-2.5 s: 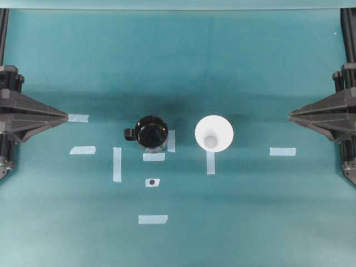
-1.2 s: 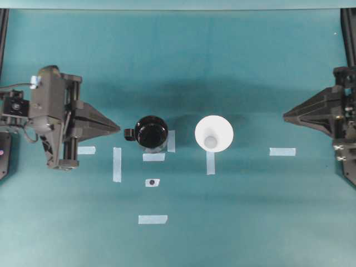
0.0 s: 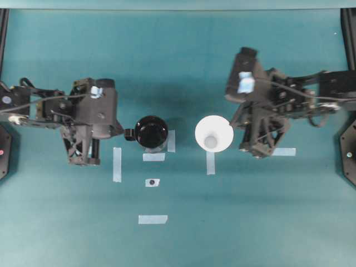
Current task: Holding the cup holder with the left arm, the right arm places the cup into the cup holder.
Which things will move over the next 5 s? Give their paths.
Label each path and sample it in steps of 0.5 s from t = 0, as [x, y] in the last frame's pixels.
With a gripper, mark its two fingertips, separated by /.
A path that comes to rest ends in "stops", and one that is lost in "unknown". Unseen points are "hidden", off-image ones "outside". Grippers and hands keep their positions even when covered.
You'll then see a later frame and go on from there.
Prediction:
robot's left gripper: [125, 130]/[125, 131] [129, 133]/[128, 135] [127, 134]/[127, 135] [127, 128]/[126, 139] [128, 117]/[124, 153] [128, 118]/[124, 153] [129, 118]/[126, 152] [137, 118]/[136, 151] [139, 117]/[138, 148] [139, 117]/[139, 148] [139, 123]/[139, 143]
robot's right gripper: [232, 126]/[232, 125] [225, 126]/[226, 125] [227, 122]/[228, 117] [223, 134]/[233, 102] [220, 128]/[229, 97] [215, 129]/[224, 97] [214, 132]/[223, 100] [214, 133]/[223, 102] [213, 133]/[221, 102] [213, 133]/[222, 102] [214, 130]/[220, 108]

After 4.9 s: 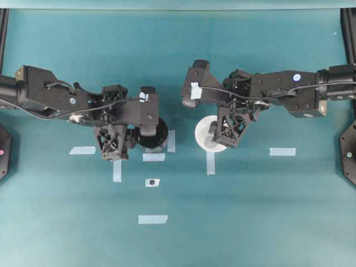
black cup holder with handle: [151, 133] [154, 133] [159, 131] [164, 131] [167, 132] [178, 127] [182, 124] [196, 122] [207, 121] [209, 126] [211, 127]
white paper cup: [214, 133] [213, 133] [213, 134] [215, 135] [220, 136] [233, 128] [240, 115] [229, 114] [220, 114] [216, 119] [218, 122]
robot's left gripper: [140, 120]/[140, 145] [138, 131]/[137, 140] [145, 130]/[144, 139] [146, 131]/[146, 140] [151, 130]/[151, 139] [163, 125]/[162, 135] [167, 123]/[167, 133] [183, 121]/[183, 131] [192, 119]/[192, 130] [193, 124]/[193, 135] [194, 124]/[194, 134]
robot's right gripper: [214, 133]/[222, 105] [214, 124]/[215, 120] [214, 126]/[214, 124] [218, 127]/[219, 126] [223, 126]/[224, 124] [235, 119]/[235, 118] [238, 103]/[238, 102] [222, 99]/[222, 97] [213, 102]/[214, 101] [212, 108]/[212, 106] [214, 111]/[215, 108]

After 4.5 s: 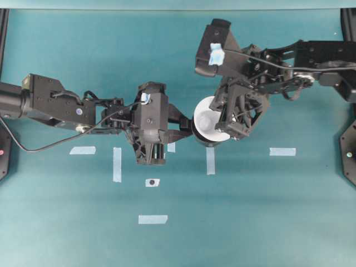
black cup holder with handle: [209, 126] [211, 127] [212, 128] [209, 131] [202, 136] [195, 138] [186, 139] [181, 140] stops
white paper cup: [216, 119] [217, 122] [222, 123] [221, 125] [215, 130] [206, 133] [191, 134] [182, 135] stops
robot's left gripper: [193, 124]/[193, 135] [194, 124]/[194, 134] [195, 124]/[194, 135] [194, 125]/[193, 136] [186, 132]/[186, 142] [184, 135]/[184, 145] [172, 139]/[172, 148] [169, 140]/[169, 149] [167, 129]/[168, 160] [162, 127]/[163, 159] [157, 124]/[158, 156]
robot's right gripper: [212, 108]/[212, 106] [214, 111]/[215, 108] [214, 128]/[224, 94] [215, 118]/[226, 85] [223, 116]/[236, 84] [214, 115]/[227, 85] [216, 121]/[228, 91] [216, 122]/[229, 92] [217, 125]/[230, 95] [219, 128]/[232, 98] [219, 128]/[232, 98]

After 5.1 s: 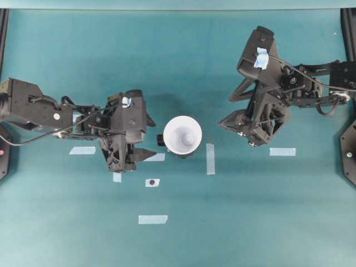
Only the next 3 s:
robot's left gripper: [157, 124]/[158, 156] [154, 122]/[155, 155] [150, 120]/[151, 153] stops
robot's right gripper: [219, 128]/[232, 98] [220, 128]/[232, 99] [218, 128]/[230, 98] [221, 135]/[232, 104] [225, 144]/[229, 108] stops

